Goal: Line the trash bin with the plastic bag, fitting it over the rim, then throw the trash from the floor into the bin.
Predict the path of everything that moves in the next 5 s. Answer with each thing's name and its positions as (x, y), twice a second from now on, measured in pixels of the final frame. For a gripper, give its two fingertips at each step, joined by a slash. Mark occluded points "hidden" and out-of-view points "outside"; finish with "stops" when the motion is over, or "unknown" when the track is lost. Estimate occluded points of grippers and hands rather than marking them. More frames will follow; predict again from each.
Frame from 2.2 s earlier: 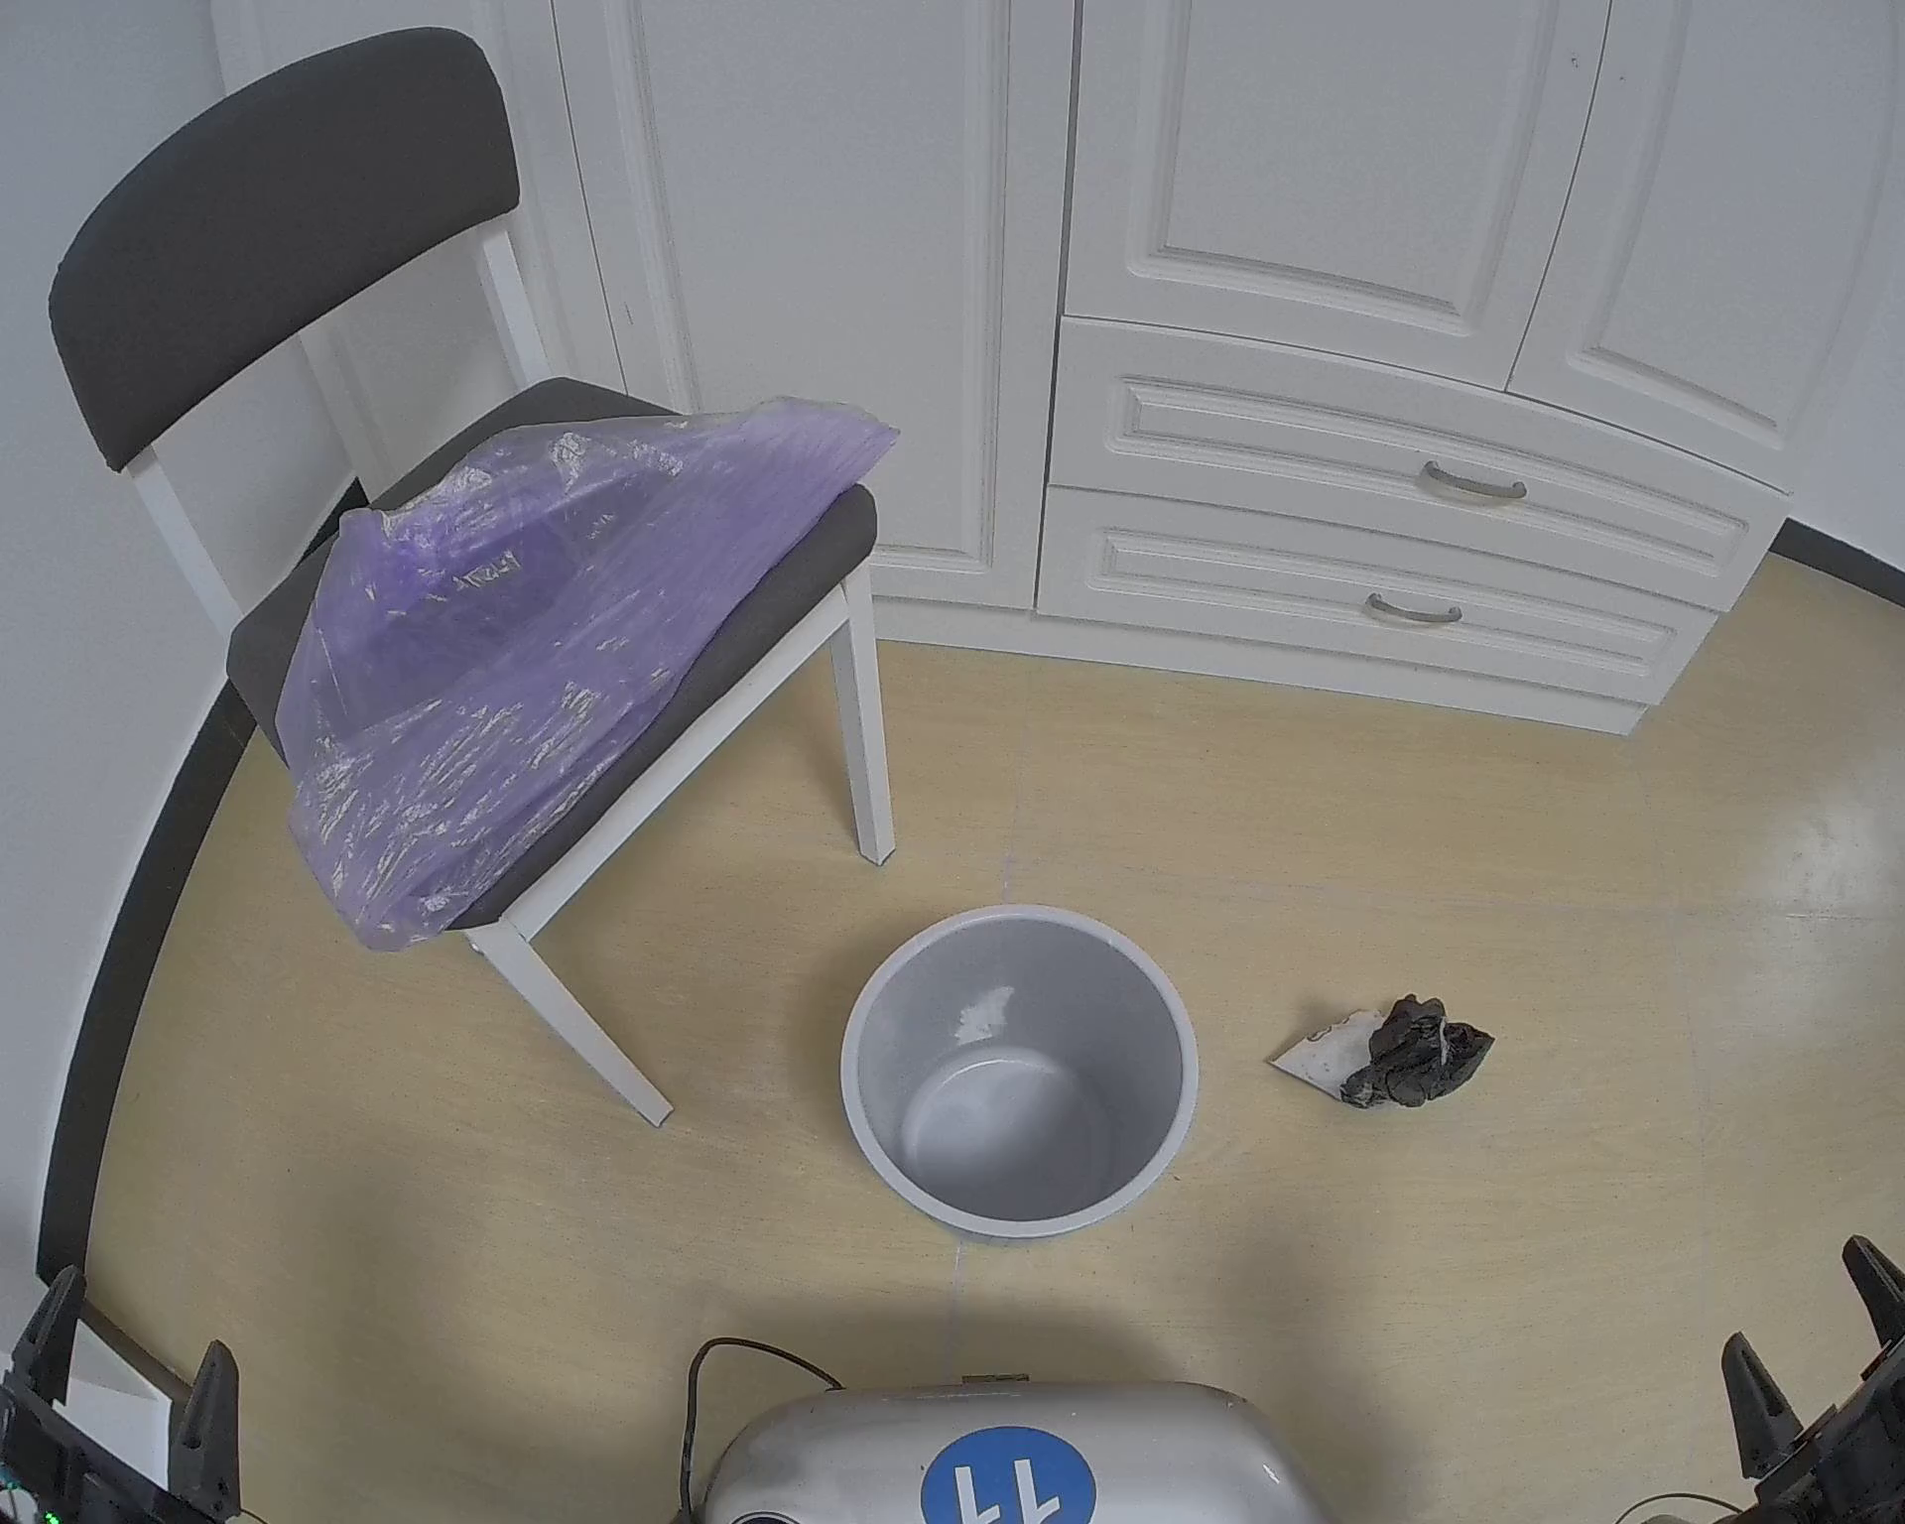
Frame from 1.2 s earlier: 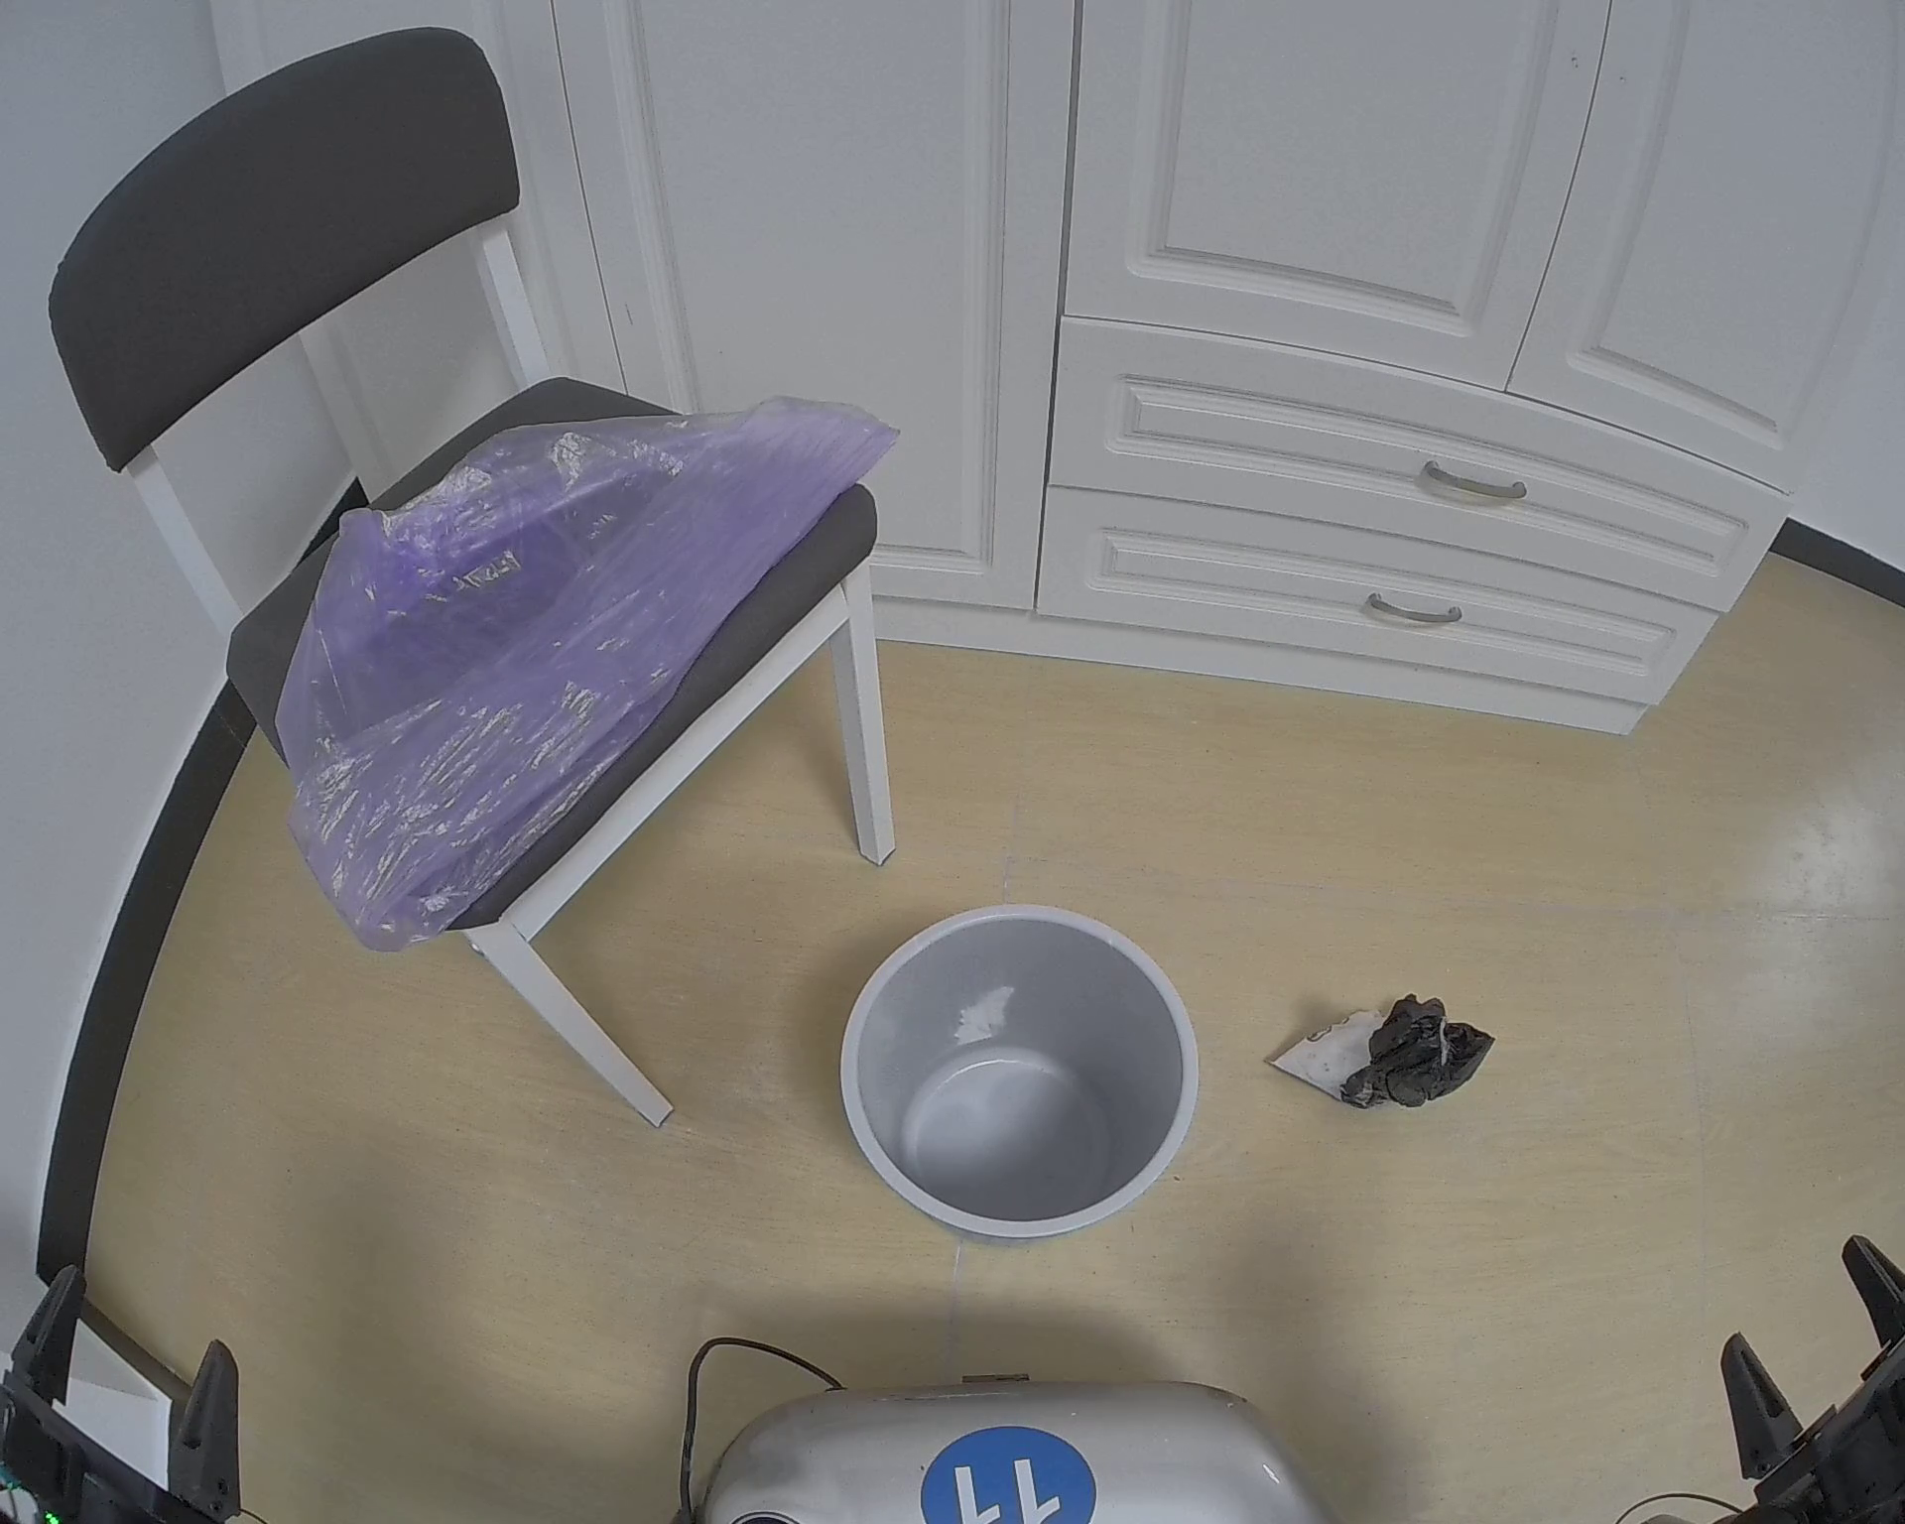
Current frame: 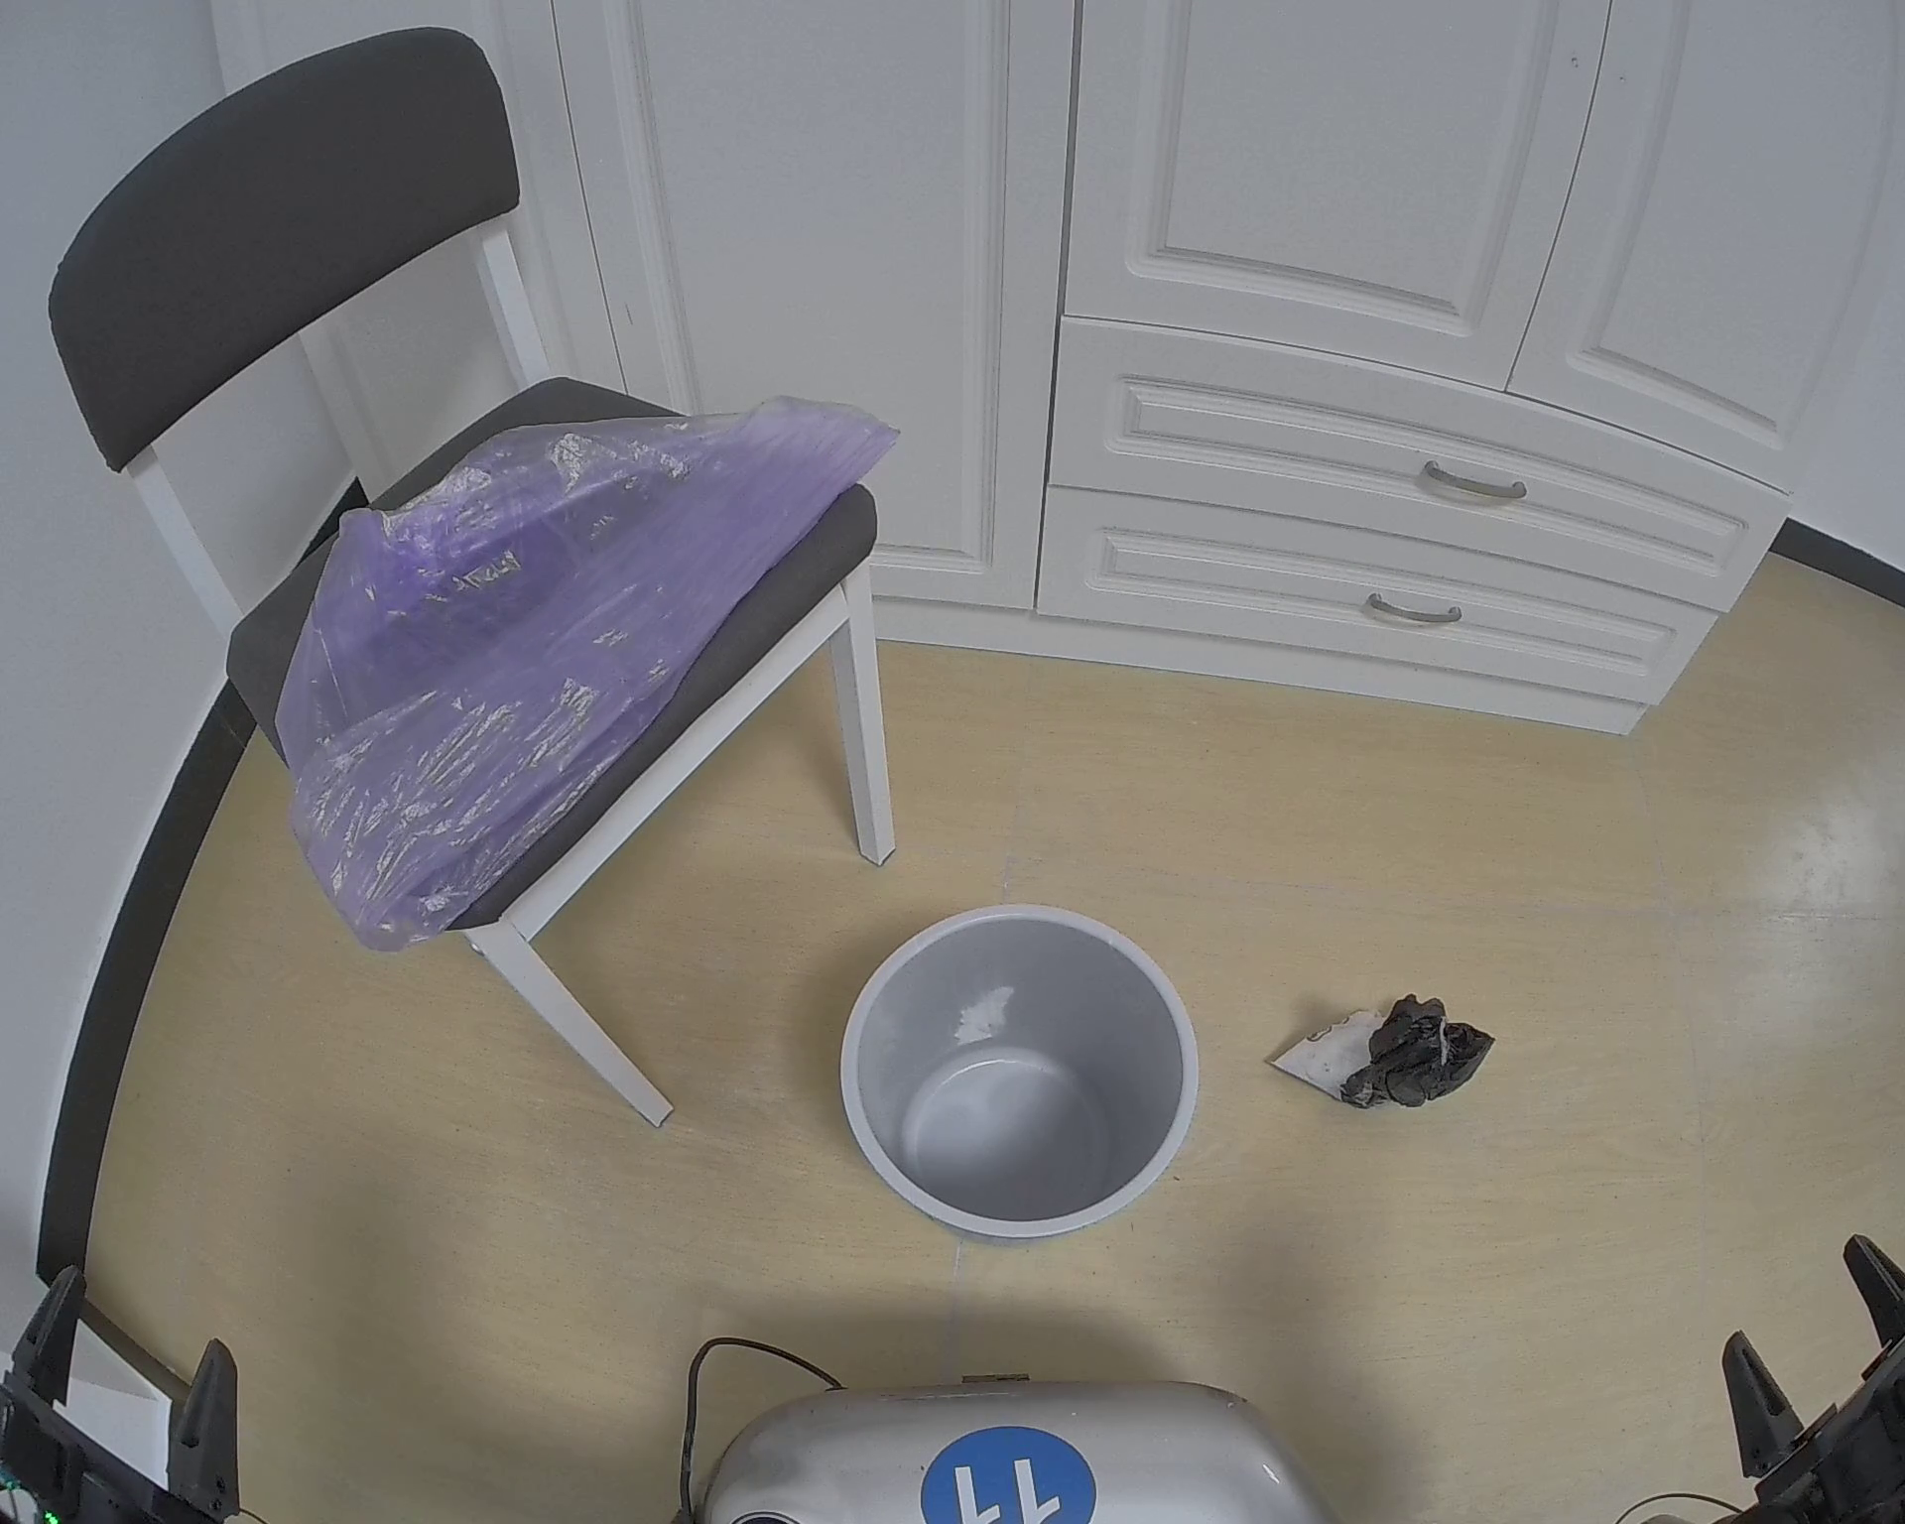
robot's left gripper: (79, 1276)/(217, 1343) (84, 1273)/(230, 1354) outside/(95, 1256) (1, 935)/(149, 1022) (188, 712)/(332, 844) (293, 721)/(436, 862) (298, 761)/(433, 902) (297, 758)/(429, 890) (267, 752)/(392, 879) (231, 681)/(360, 787) (174, 649)/(309, 750)
robot's right gripper: (1737, 1339)/(1848, 1247) (1733, 1343)/(1847, 1246) (1862, 1217)/outside (1886, 830)/outside (1695, 611)/(1797, 653) (1639, 642)/(1752, 676) (1631, 666)/(1747, 693) (1647, 658)/(1761, 686) (1660, 648)/(1772, 678) stops

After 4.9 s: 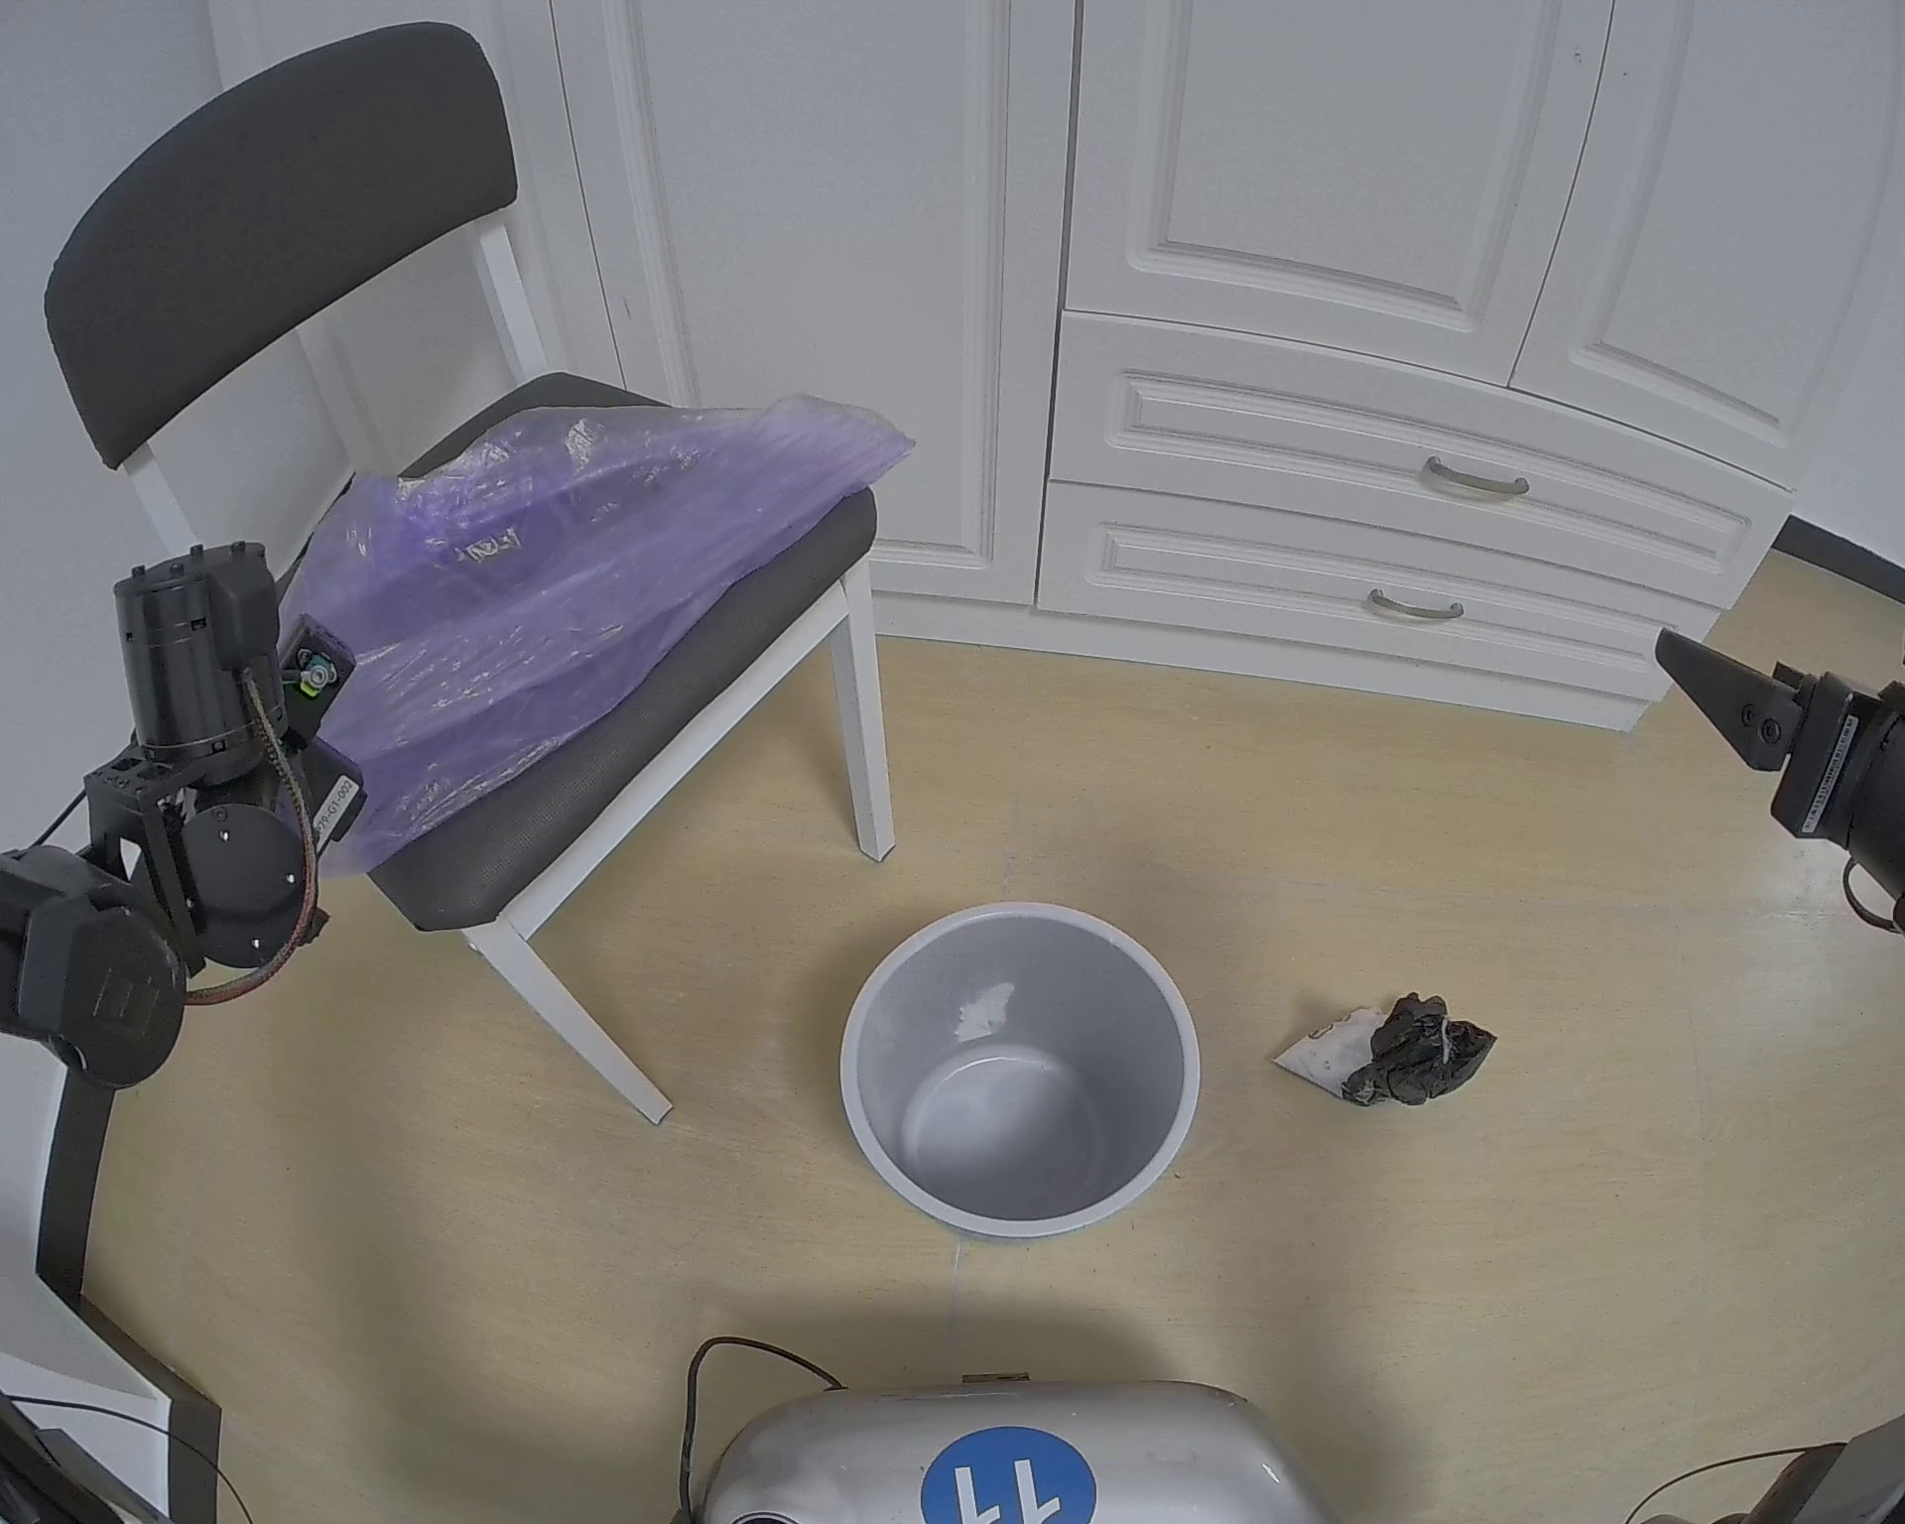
purple plastic bag: (530, 601) (527, 597) (527, 604) (541, 624) (576, 642) (592, 658) (592, 633) (612, 616) (635, 612) (645, 654) (626, 704)
robot's left gripper: (180, 652)/(315, 753) (172, 644)/(280, 720) (244, 652)/(252, 657) (224, 659)/(233, 662) (370, 652)/(381, 653) (404, 691)/(415, 693) (375, 621)/(386, 621) (374, 523)/(386, 521) (404, 454)/(417, 451) (373, 414)/(387, 410) (335, 383)/(347, 379)
robot's right gripper: (1668, 645)/(1777, 676) (1669, 643)/(1778, 675) (1669, 650)/(1777, 678) (1712, 678)/(1813, 658) (1665, 712)/(1764, 668) (1382, 907)/(1517, 821) (1099, 943)/(1276, 878) (906, 907)/(1090, 883) (858, 865)/(1041, 877) (958, 837)/(1121, 854) (1023, 882)/(1169, 894)

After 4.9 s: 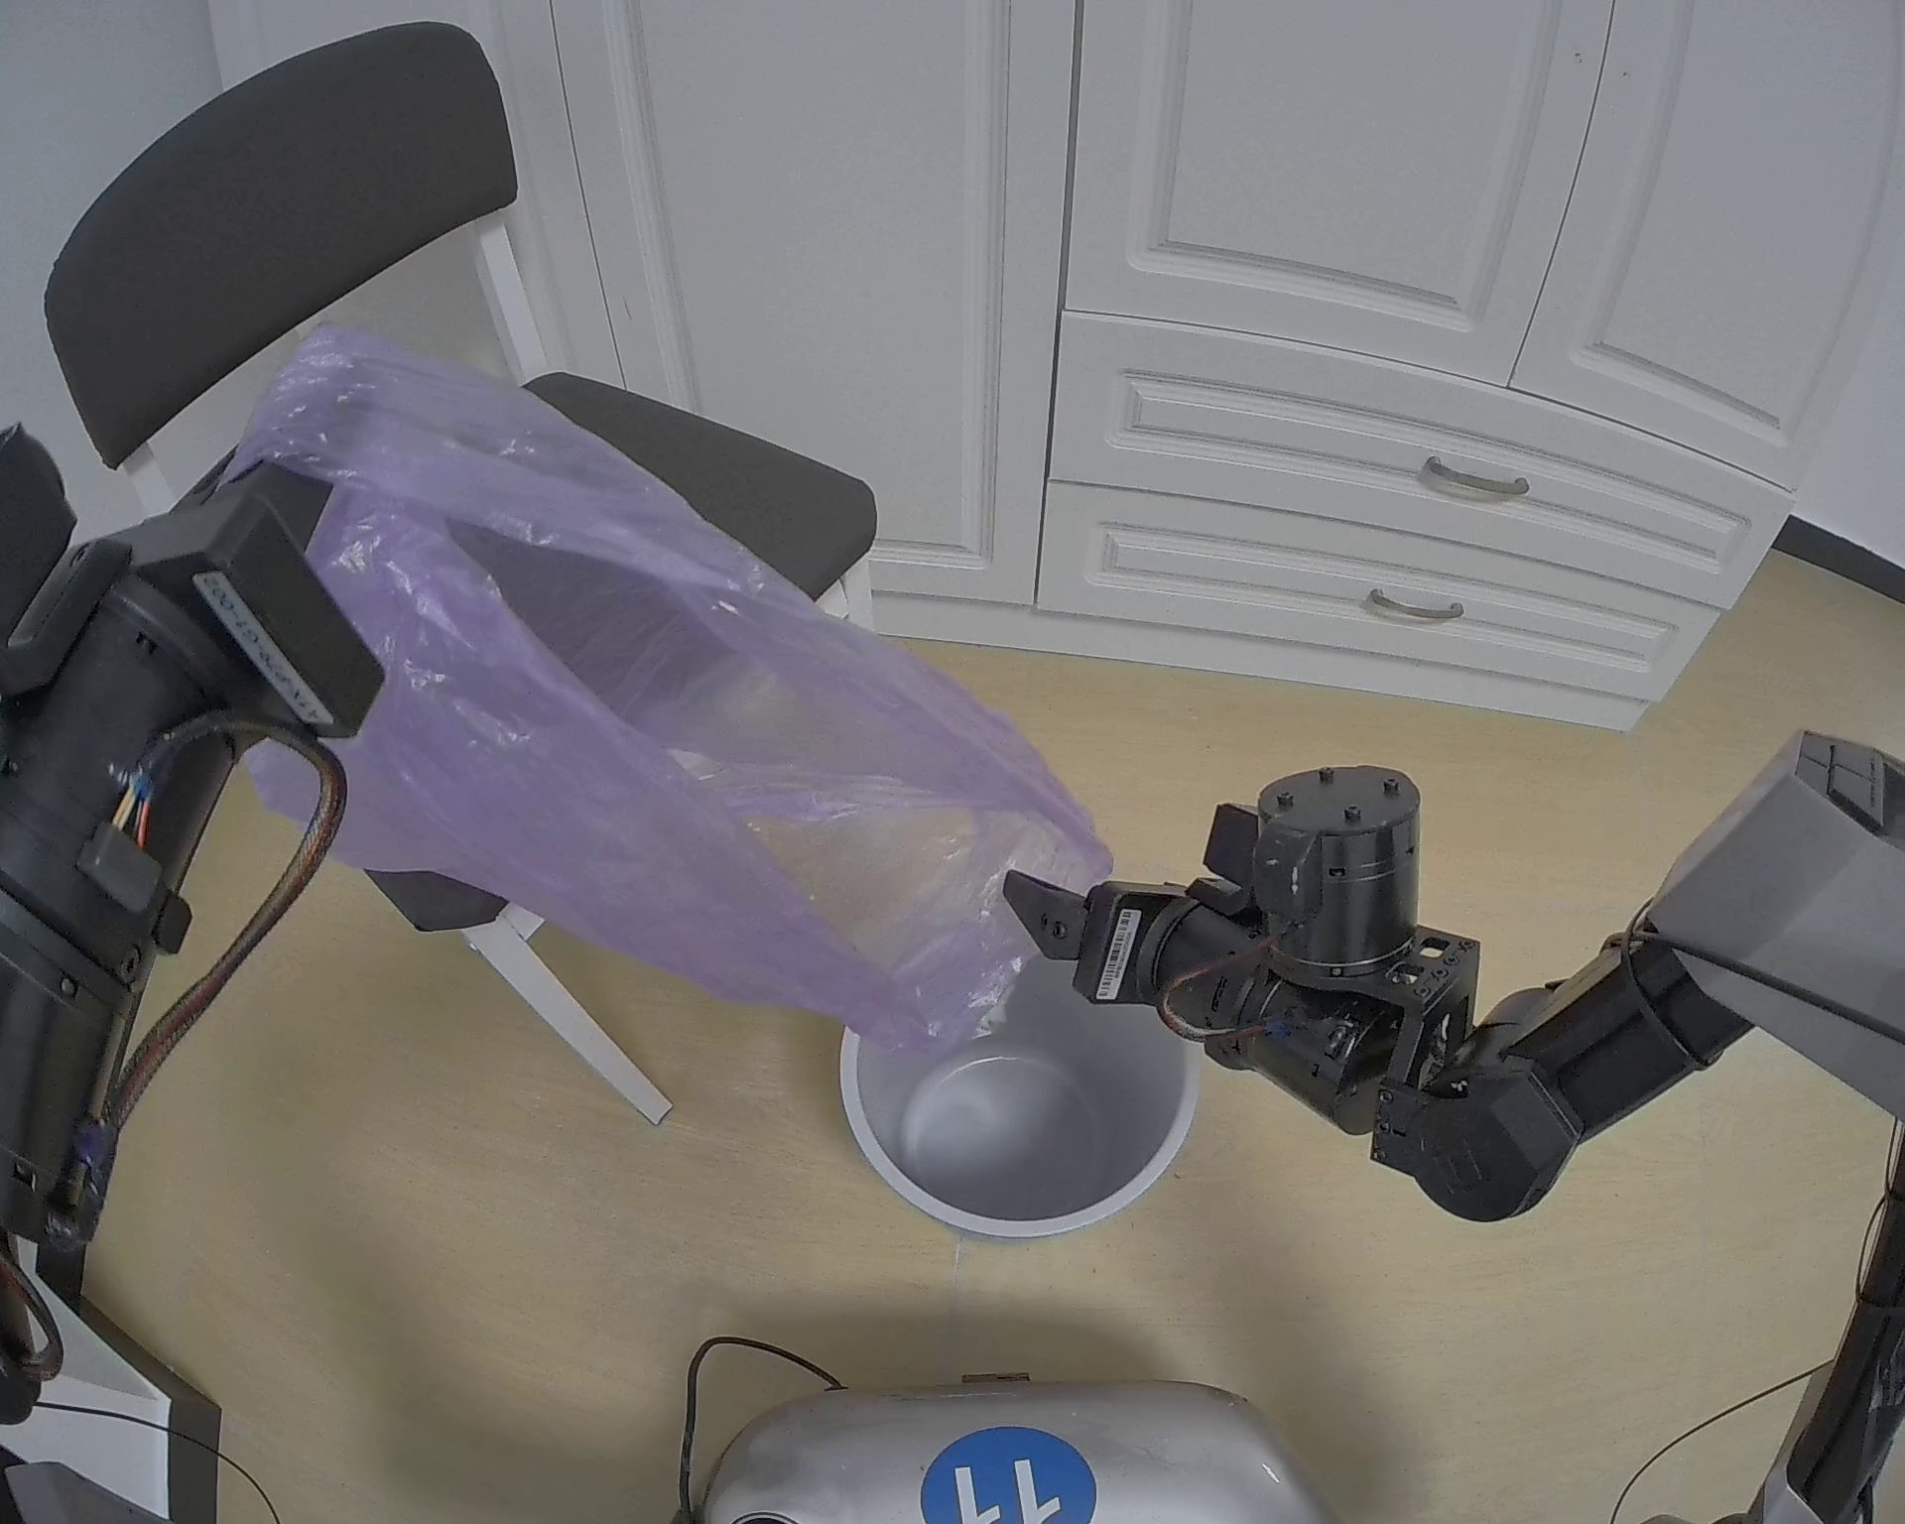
purple plastic bag: (631, 700) (607, 720) (594, 687) (586, 661) (597, 666) (615, 682) (671, 716) (727, 749) (968, 834) (1141, 906) (1139, 916)
robot's left gripper: (340, 387)/(352, 383) (325, 371)/(337, 367) (310, 336)/(323, 331) (299, 304)/(311, 298) (309, 308)/(321, 302) (309, 310)/(322, 304) (302, 321)/(314, 314) (337, 374)/(350, 370) (653, 625)/(667, 627) (785, 780)/(797, 782) (676, 784)/(687, 785)
robot's right gripper: (1020, 880)/(1168, 892) (985, 896)/(1106, 950) (919, 861)/(1038, 932) (867, 913)/(993, 974) (853, 852)/(983, 906) (867, 846)/(999, 898) (957, 871)/(964, 873) (1054, 883)/(1062, 882) (1280, 856)/(1288, 854) (1455, 800)/(1463, 797) (1548, 916)/(1556, 910)

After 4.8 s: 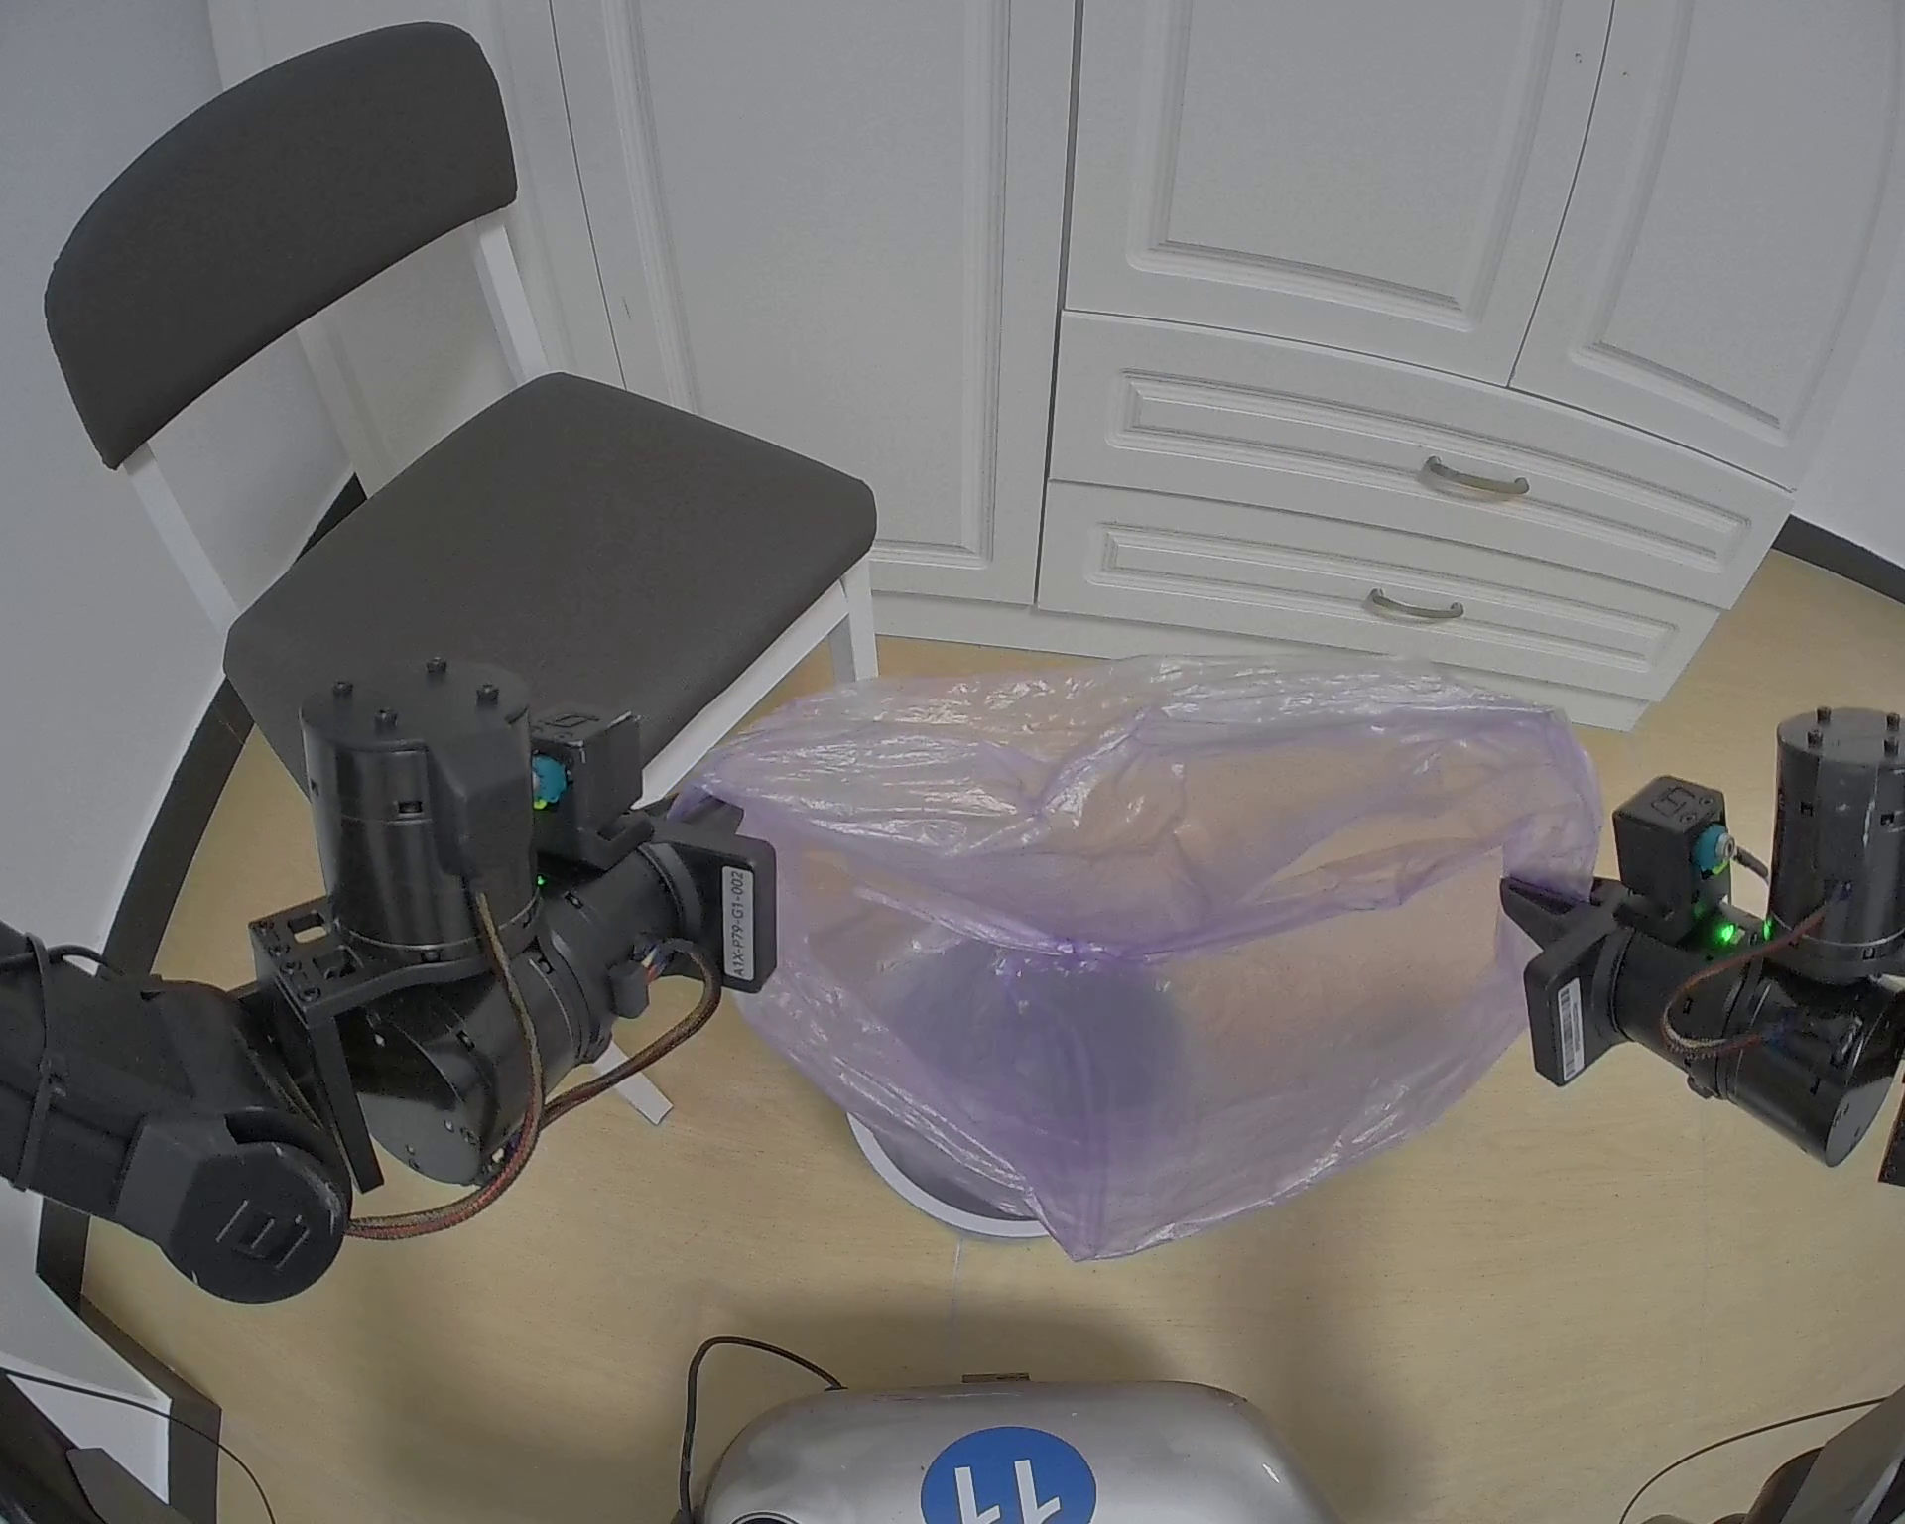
purple plastic bag: (1143, 926) (1134, 902) (1072, 920) (1072, 920) (1083, 932) (1137, 982) (1143, 1021) (1114, 1055) (1078, 1092) (1099, 1114) (1099, 1098)
robot's left gripper: (718, 794)/(729, 796) (651, 749)/(661, 751) (609, 774)/(620, 777) (570, 772)/(580, 775) (639, 765)/(649, 768) (782, 729)/(794, 732) (978, 859)/(991, 864) (1042, 884)/(1055, 889) (1056, 901)/(1068, 905) (1020, 882)/(1031, 885) (979, 891)/(989, 894)
robot's right gripper: (1512, 890)/(1520, 885) (1572, 927)/(1579, 921) (1591, 967)/(1598, 960) (1607, 980)/(1613, 973) (1606, 899)/(1613, 893) (1549, 920)/(1557, 914) (1465, 868)/(1474, 861) (1320, 885)/(1329, 879) (1306, 935)/(1314, 929) (1344, 1016)/(1351, 1009) (1305, 998)/(1312, 993)

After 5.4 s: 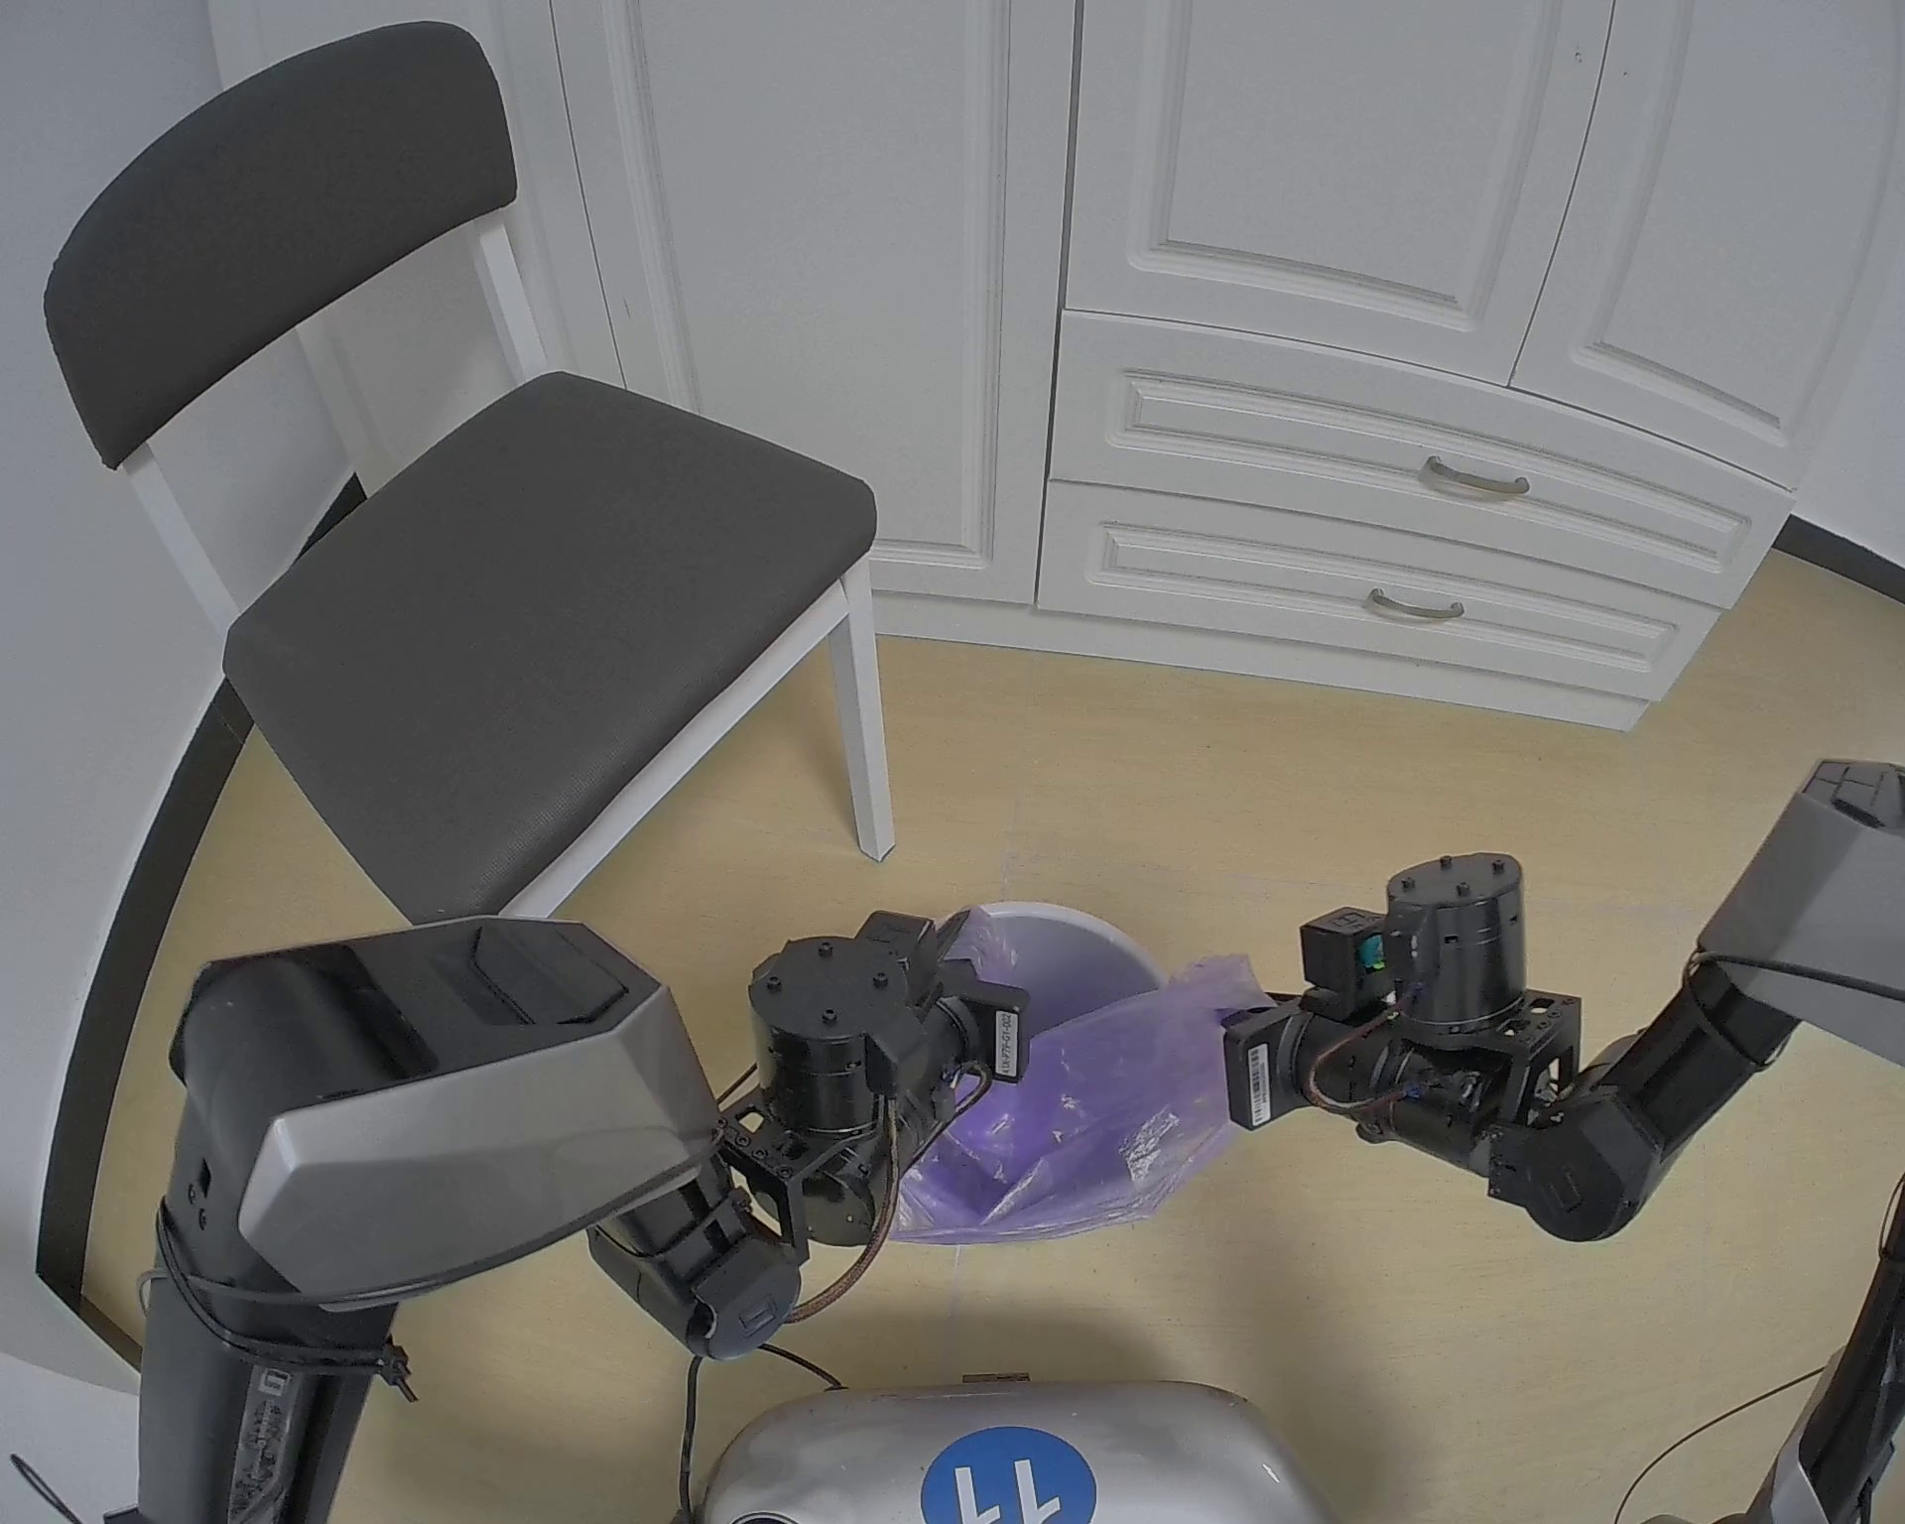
purple plastic bag: (1066, 1095) (1039, 1109) (1041, 1108) (1048, 1089) (1051, 1104) (1056, 1114) (1069, 1103) (1081, 1092) (1082, 1108) (1081, 1131) (1089, 1156)
robot's left gripper: (966, 920)/(975, 921) (979, 961)/(987, 962) (985, 959)/(993, 960) (957, 896)/(967, 897) (912, 909)/(922, 910) (909, 933)/(918, 932) (881, 872)/(890, 868) (829, 924)/(837, 921) (738, 1014)/(746, 1014) (721, 1073)/(729, 1075) (752, 1119)/(760, 1121)
robot's right gripper: (1223, 1006)/(1229, 1003) (1117, 1026)/(1124, 1025) (1094, 1032)/(1101, 1031) (1147, 1003)/(1154, 1001) (1203, 1010)/(1212, 1007) (1246, 968)/(1254, 966) (1260, 916)/(1268, 918) (1322, 946)/(1329, 946) (1408, 1017)/(1415, 1016) (1442, 1109)/(1448, 1104) (1454, 1144)/(1459, 1139)

